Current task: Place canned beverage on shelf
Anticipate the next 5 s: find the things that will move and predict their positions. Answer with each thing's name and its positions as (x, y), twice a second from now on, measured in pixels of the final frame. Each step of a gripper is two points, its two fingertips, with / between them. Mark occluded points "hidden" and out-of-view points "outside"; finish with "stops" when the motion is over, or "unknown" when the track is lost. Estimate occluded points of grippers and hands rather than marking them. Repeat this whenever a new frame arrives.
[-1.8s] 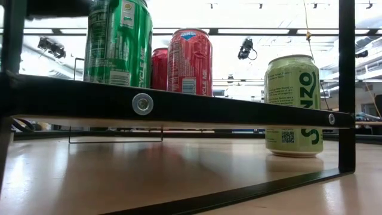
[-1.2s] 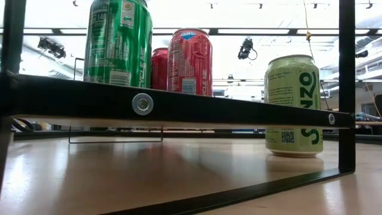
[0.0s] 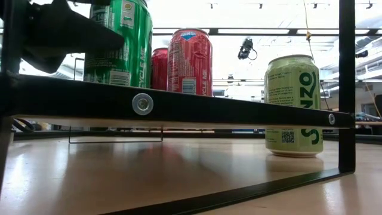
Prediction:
green Sprite can: (118, 47) (120, 48) (123, 50) (125, 52) (126, 52) stops
robot's left gripper: (122, 42)/outside (122, 33)/(118, 5) (125, 34)/(126, 9) (126, 45)/(128, 24) (125, 48)/(128, 28) (120, 50)/(122, 33) (120, 51)/(123, 36) (107, 3)/outside outside outside outside
robot's right gripper: outside outside outside outside outside outside outside outside outside/(267, 15) (309, 10)/(275, 27) (314, 46)/(270, 55)

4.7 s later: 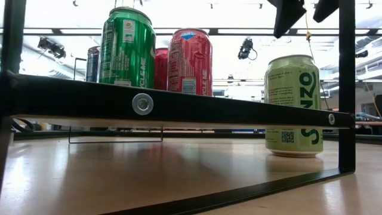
light green Sanzo can: (293, 106) (293, 106) (293, 106) (289, 92) (284, 75) (276, 57) (268, 39) (255, 30) (242, 37) (239, 40) (239, 40)
robot's right gripper: (313, 23)/(275, 38) (308, 48)/(267, 56) (313, 80)/(267, 84) (303, 84)/(269, 90) (300, 52)/(263, 64) (294, 16)/(250, 34) outside/(244, 20) outside/(233, 17) (271, 12)/(214, 24) (275, 11)/(212, 20) (272, 1)/(208, 16)

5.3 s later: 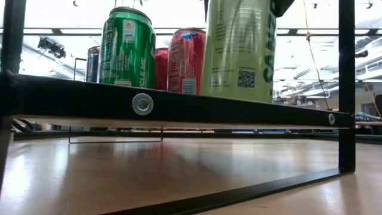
light green Sanzo can: (239, 41) (237, 41) (234, 41) (231, 42) stops
robot's right gripper: (270, 19)/(209, 29) (273, 16)/(205, 31) (263, 4)/(199, 18) outside outside outside outside outside outside outside/(312, 10) (312, 3)/(314, 28)

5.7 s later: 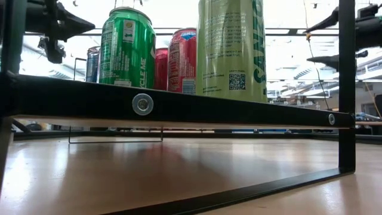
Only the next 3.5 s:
robot's left gripper: (96, 26)/(96, 26) (87, 24)/(87, 23) (94, 34)/(94, 34) (95, 40)/(95, 40) (97, 55)/(97, 54) stops
robot's right gripper: (303, 32)/(306, 59) (301, 51)/(309, 75) (296, 55)/(302, 78) (292, 55)/(300, 77) (289, 65)/(300, 75) stops

